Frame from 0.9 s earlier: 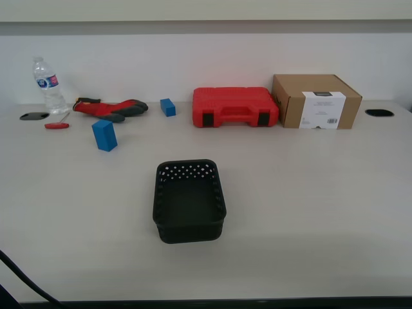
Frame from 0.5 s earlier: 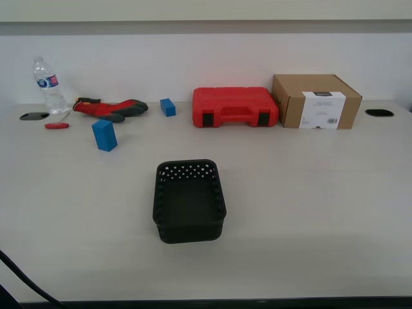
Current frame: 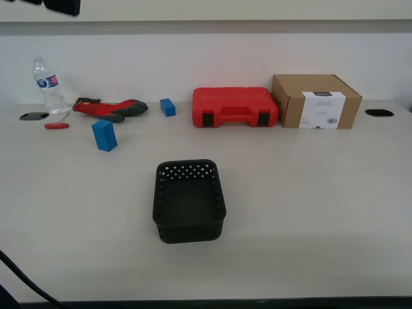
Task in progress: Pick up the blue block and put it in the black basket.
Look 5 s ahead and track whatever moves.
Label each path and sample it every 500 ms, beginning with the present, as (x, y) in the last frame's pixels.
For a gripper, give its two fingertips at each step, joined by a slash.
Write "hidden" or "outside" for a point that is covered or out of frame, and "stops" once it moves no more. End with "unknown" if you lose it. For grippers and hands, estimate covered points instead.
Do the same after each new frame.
tall blue block: (104, 135) (104, 135) (104, 135) (104, 135) (104, 135) (106, 124) (115, 73) (144, 109) (176, 159) (187, 186) (186, 192)
robot's left gripper: outside (63, 80)/(63, 80) (88, 116)/(88, 116) (91, 123)/(93, 124) (90, 114)/(111, 122) (105, 140)/(114, 142) (108, 78)/(118, 80) (185, 143)/(195, 150) (182, 179)/(191, 189) (174, 173)/(193, 195) (200, 144)/(203, 146)

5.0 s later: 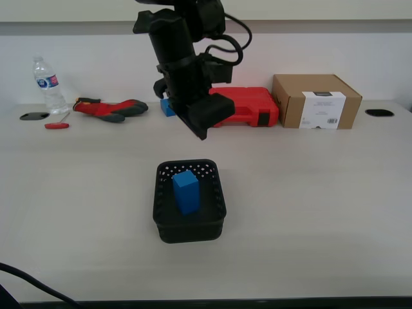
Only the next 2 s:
robot's left gripper: (203, 139)/(205, 141) (205, 131)/(205, 131) stops

